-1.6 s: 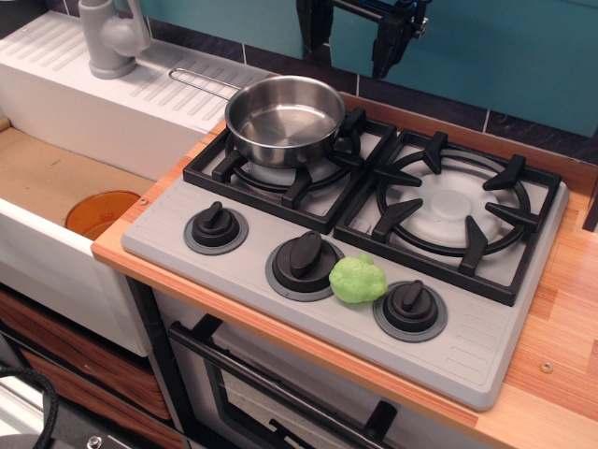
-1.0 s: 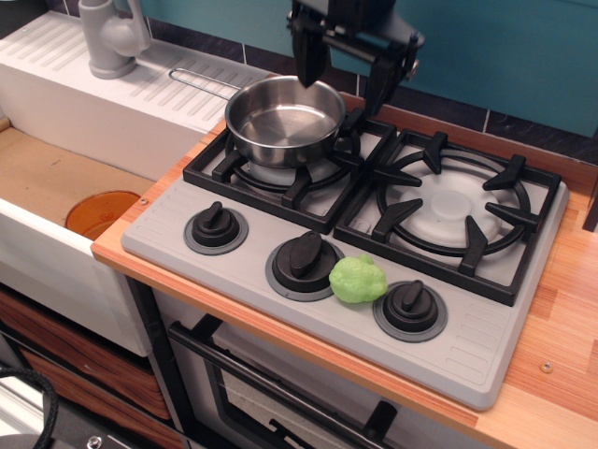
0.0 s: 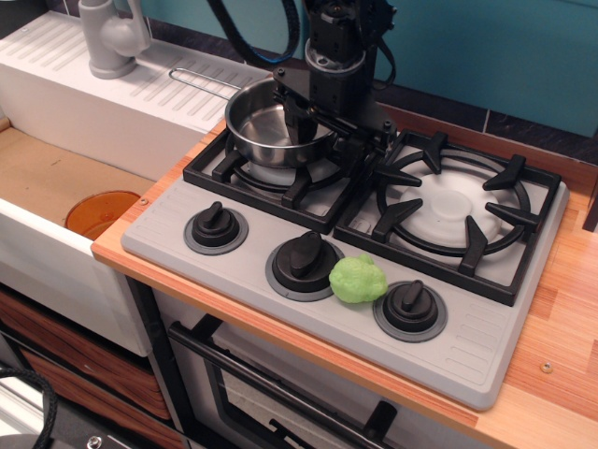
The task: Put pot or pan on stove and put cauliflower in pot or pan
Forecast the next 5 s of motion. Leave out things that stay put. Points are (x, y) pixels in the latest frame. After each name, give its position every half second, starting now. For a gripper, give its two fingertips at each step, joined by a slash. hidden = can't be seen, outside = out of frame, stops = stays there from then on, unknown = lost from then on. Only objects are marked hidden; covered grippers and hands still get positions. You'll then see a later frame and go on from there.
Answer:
silver pot with wire handle: (285, 121) (292, 118) (298, 115) (362, 93) (407, 112) (452, 132) (465, 181) (474, 189) stops
black robot gripper: (301, 152)/(342, 175) (317, 149)/(344, 165) (333, 145)/(346, 155) (410, 122)/(423, 133) (457, 145)/(470, 156) (504, 168)/(518, 180) (497, 177)/(539, 197) (464, 162)/(540, 207) (392, 153)/(464, 194) (373, 170)/(446, 216) (355, 194)/(428, 245)

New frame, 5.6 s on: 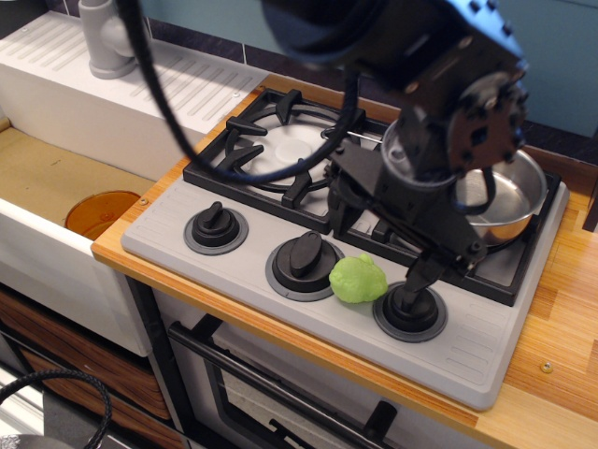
green toy cauliflower: (358, 280) (358, 280) (355, 278) (347, 279) (343, 282) (344, 286) (346, 290) (358, 300) stops
black robot gripper: (337, 236)/(407, 292) (323, 249)/(395, 302) (317, 252)/(386, 299) (311, 255)/(378, 303) (309, 260)/(376, 307) (316, 267)/(380, 309) (328, 272)/(380, 310) (349, 253)/(402, 299) (341, 211)/(395, 253) (324, 249)/(405, 295) (335, 290)/(411, 341)

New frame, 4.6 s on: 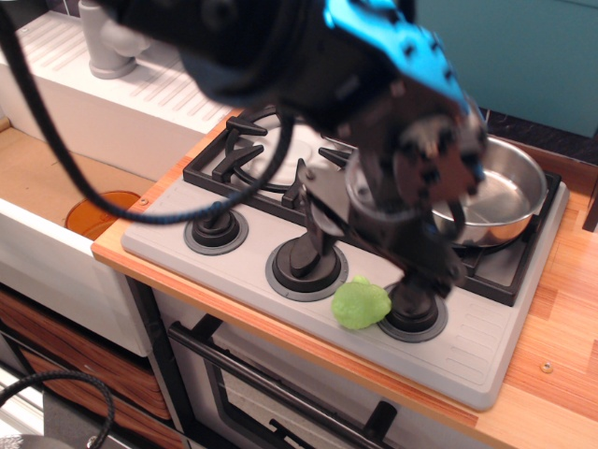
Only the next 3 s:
green toy cauliflower: (361, 303) (361, 304) (361, 307) (363, 272) (368, 212) (379, 166) (417, 177)
black robot gripper: (320, 256)/(407, 304) (335, 292)/(408, 342) (331, 301)/(390, 348) (331, 271)/(384, 313) (335, 214)/(387, 253) (344, 170)/(397, 206) (380, 178)/(436, 216)

